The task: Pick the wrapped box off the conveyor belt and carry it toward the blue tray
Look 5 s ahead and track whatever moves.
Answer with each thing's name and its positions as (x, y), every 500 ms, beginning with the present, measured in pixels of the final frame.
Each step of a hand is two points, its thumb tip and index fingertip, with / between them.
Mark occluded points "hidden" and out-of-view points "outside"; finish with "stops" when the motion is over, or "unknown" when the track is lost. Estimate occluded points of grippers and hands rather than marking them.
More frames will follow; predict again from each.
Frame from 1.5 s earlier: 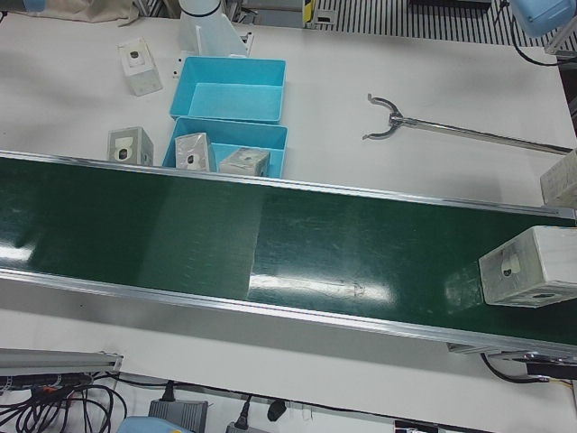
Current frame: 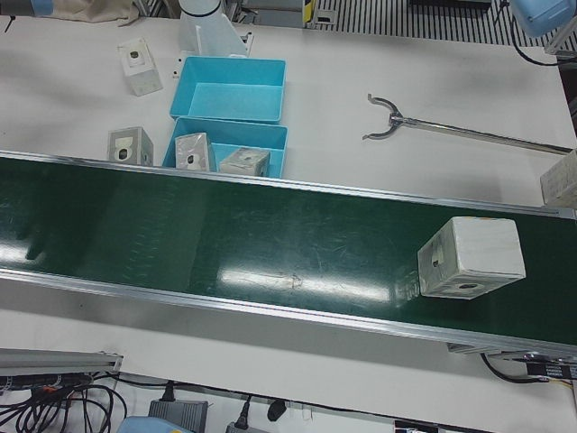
white wrapped box: (470, 258) (445, 255) (423, 252) (399, 249) (376, 246) (352, 244) (328, 241) (303, 238) (279, 235) (256, 233) (234, 230)
left robot hand: outside outside outside outside outside (6, 107)/(0, 185) outside outside outside outside (13, 133)/(0, 221)

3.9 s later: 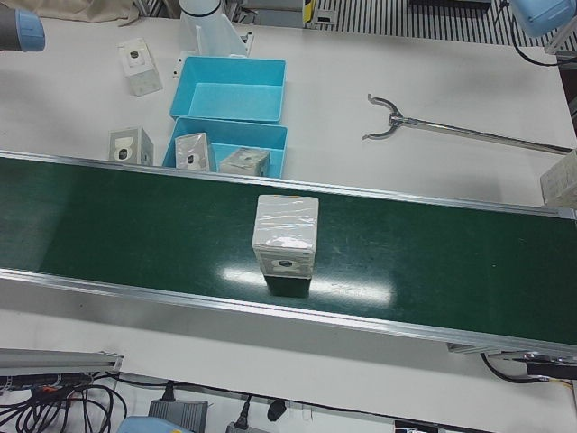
white wrapped box: (286, 236) (263, 233) (241, 231) (219, 228) (198, 226) (177, 224) (157, 221) (136, 219) (115, 216) (94, 214) (73, 211)
metal reacher tool with green handle: (478, 134) (478, 134) (478, 134) (478, 134) (478, 134) (478, 134) (478, 134) (478, 134) (469, 143) (453, 159) (434, 175)
left robot hand: outside outside (13, 133)/(0, 221) outside outside outside outside outside outside outside (13, 147)/(0, 254)
human hand on the right: outside outside outside outside outside outside outside (560, 186)/(548, 192) (561, 183)/(551, 190) (562, 177)/(557, 187) (561, 172)/(561, 184)

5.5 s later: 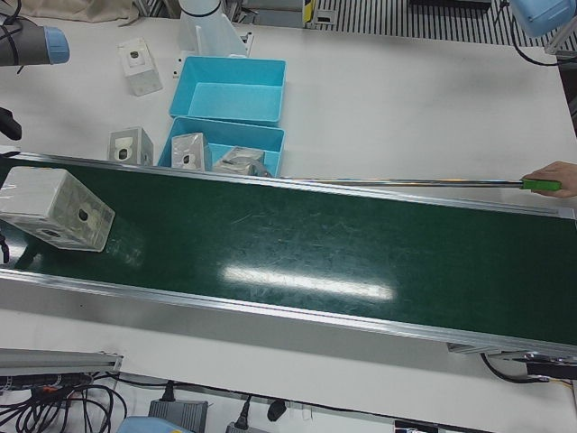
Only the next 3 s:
white wrapped box: (54, 208) (38, 206) (22, 203) (35, 171) (81, 154) (137, 143) (194, 133)
second white wrapped box: (239, 167) (240, 151) (242, 135) (431, 145) (497, 160) (522, 178) (547, 196)
metal reacher tool with green handle: (393, 182) (395, 162) (397, 141) (512, 102) (531, 107) (519, 127) (506, 146)
left robot hand: (20, 152)/(6, 261) (22, 157)/(16, 257) (24, 162)/(25, 253) (25, 148)/(30, 240) (62, 109)/(61, 188) (111, 62)/(101, 122) (160, 16)/(140, 56)
human hand on the right: (523, 179)/(532, 190) (522, 160)/(530, 177) (521, 142)/(527, 164) outside outside outside outside

